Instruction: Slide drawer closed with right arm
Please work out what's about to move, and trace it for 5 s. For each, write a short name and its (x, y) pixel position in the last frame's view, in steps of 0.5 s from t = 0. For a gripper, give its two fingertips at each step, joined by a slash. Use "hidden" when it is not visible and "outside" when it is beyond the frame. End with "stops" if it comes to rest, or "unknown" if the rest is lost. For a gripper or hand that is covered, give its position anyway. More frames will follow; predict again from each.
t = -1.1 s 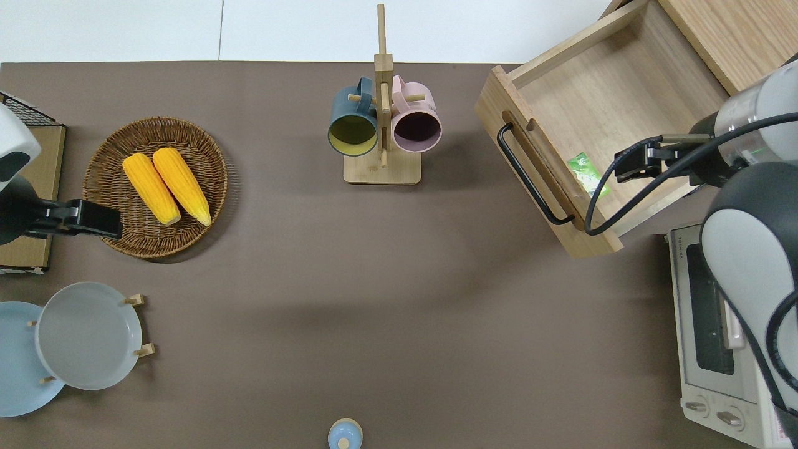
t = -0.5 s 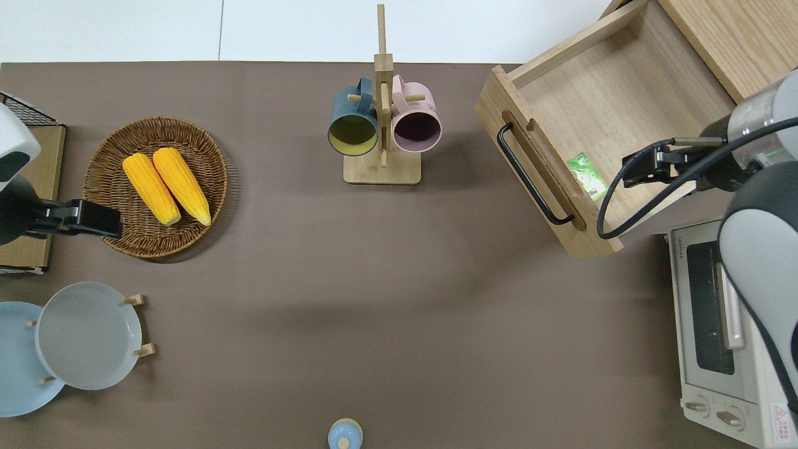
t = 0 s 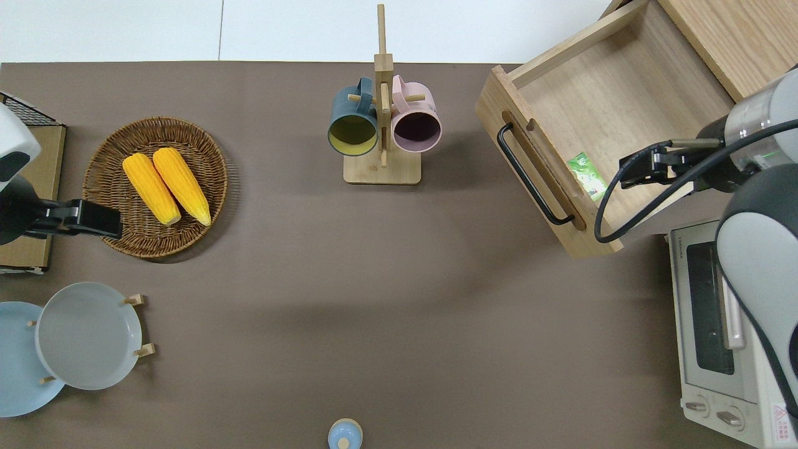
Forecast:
wooden drawer with black handle: (608, 130) (608, 130) (608, 130) (608, 130) (608, 130) (608, 130) (608, 130) (608, 130) (610, 129) (624, 120) (660, 97)
right gripper: (698, 152)/(698, 167) (707, 154)/(707, 169) (713, 152)/(713, 167) (670, 180)/(670, 195) (584, 191)/(588, 205) (501, 199)/(509, 212) (499, 194)/(506, 207) (502, 191)/(510, 203) (533, 171)/(540, 183) (559, 157)/(566, 169) (602, 132)/(610, 145)

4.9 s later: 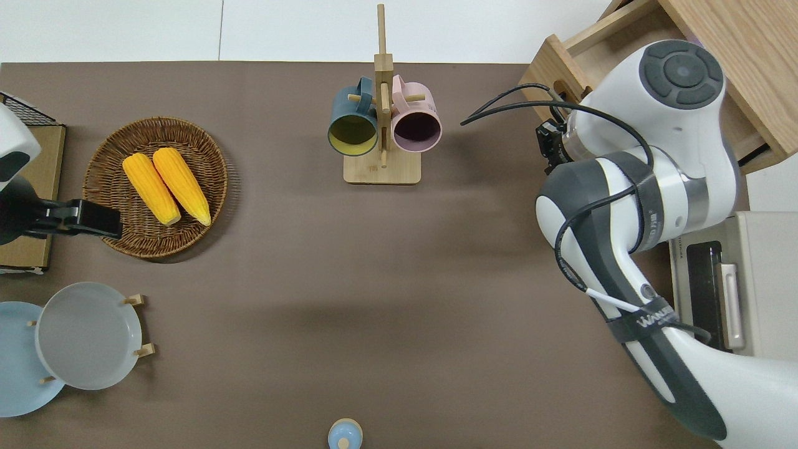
wooden drawer with black handle: (656, 100) (686, 81) (706, 69) (720, 60) (724, 58) (731, 53) stops
right gripper: (597, 135)/(605, 147) (634, 115)/(641, 128) (656, 102)/(663, 115) (670, 93)/(678, 105) (674, 91)/(682, 104) (680, 88)/(688, 100) (682, 87)/(689, 100) (658, 97)/(665, 110) (635, 130)/(642, 143) (654, 158)/(660, 171) (661, 163)/(666, 177)

